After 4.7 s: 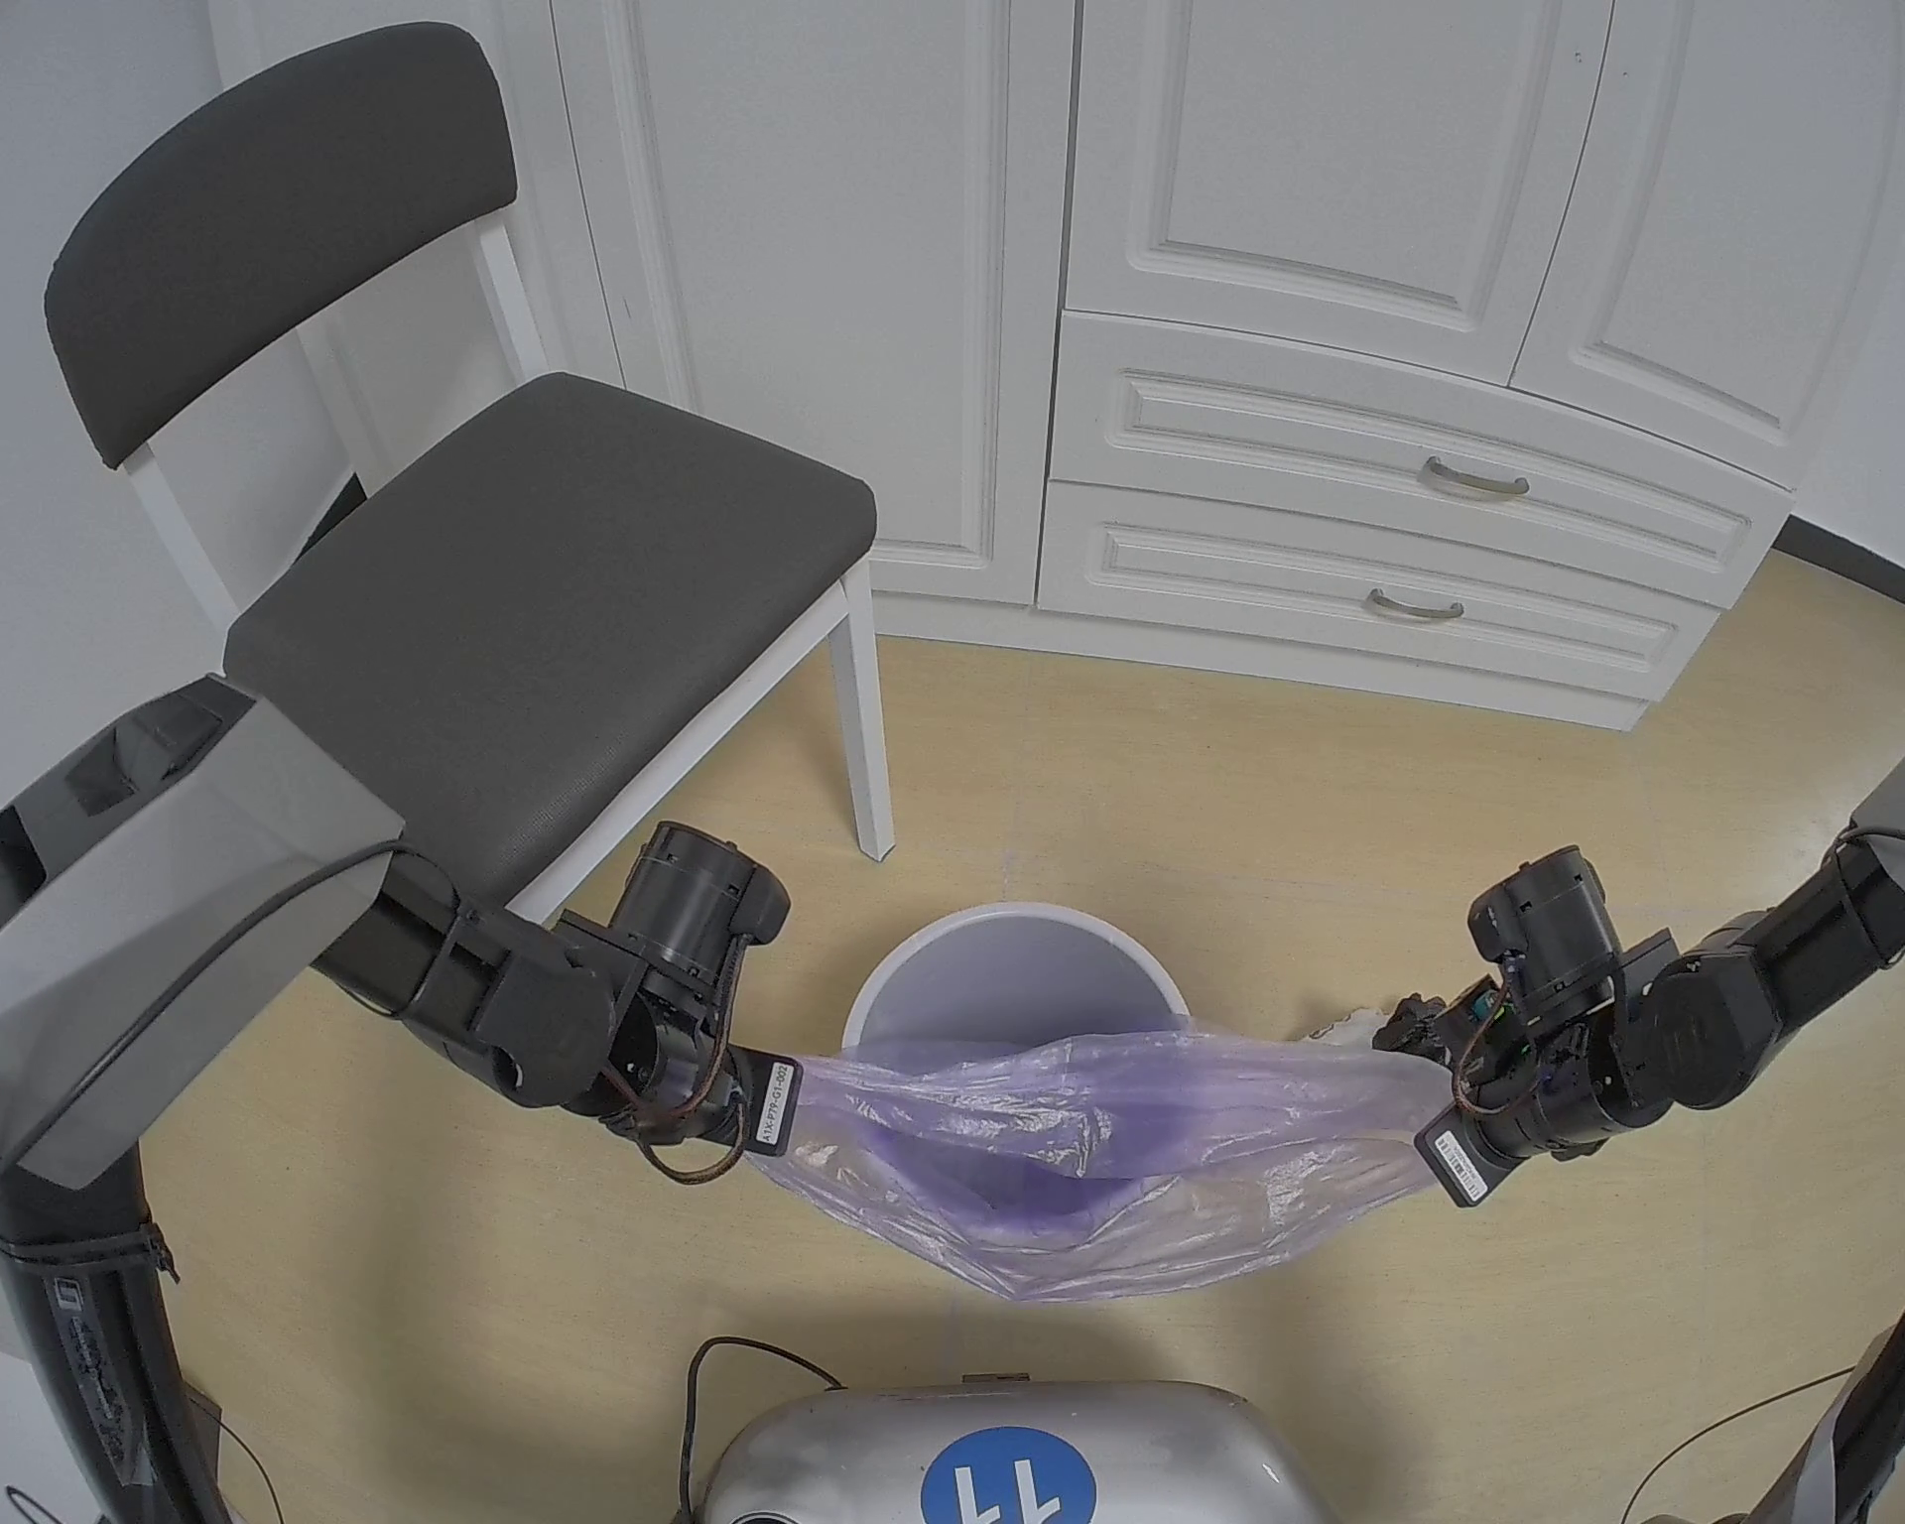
robot's left gripper: (730, 1098)/(738, 1100) (780, 1100)/(788, 1102) (778, 1075)/(786, 1076) (728, 1114)/(736, 1116) (767, 1107)/(774, 1110) (772, 1063)/(780, 1065) (766, 1063)/(774, 1065) (741, 1088)/(749, 1089) (746, 1071)/(754, 1072) (768, 1029)/(776, 1030) (724, 1042)/(864, 1066)
robot's right gripper: (1453, 1128)/(1459, 1122) (1420, 1138)/(1426, 1132) (1391, 1092)/(1397, 1088) (1441, 1118)/(1447, 1113) (1409, 1117)/(1415, 1112) (1343, 1146)/(1432, 1069) (1406, 1089)/(1462, 1013) (1458, 1066)/(1496, 996) (1436, 1032)/(1488, 967) (1201, 1075)/(1302, 940) (1100, 1160)/(1165, 990)

